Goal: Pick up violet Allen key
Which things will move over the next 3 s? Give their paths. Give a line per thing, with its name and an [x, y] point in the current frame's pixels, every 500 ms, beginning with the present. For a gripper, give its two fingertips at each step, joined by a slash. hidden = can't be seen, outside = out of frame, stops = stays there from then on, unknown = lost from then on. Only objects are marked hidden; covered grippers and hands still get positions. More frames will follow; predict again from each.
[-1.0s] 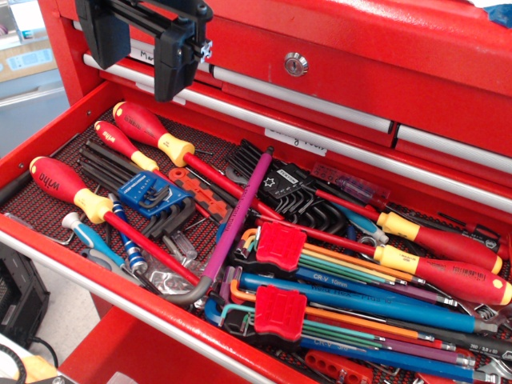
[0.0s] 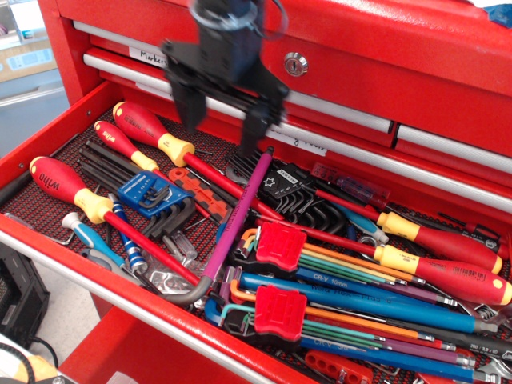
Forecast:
violet Allen key: [231, 230] [231, 230] [231, 230] [226, 234] [220, 238] [178, 204] [136, 170]
black robot gripper: [190, 133]/[247, 155] [206, 163]/[260, 183] [211, 182]/[263, 202] [214, 202]/[251, 217] [217, 223]/[238, 231] [184, 186]/[205, 195] [150, 150]/[172, 159]

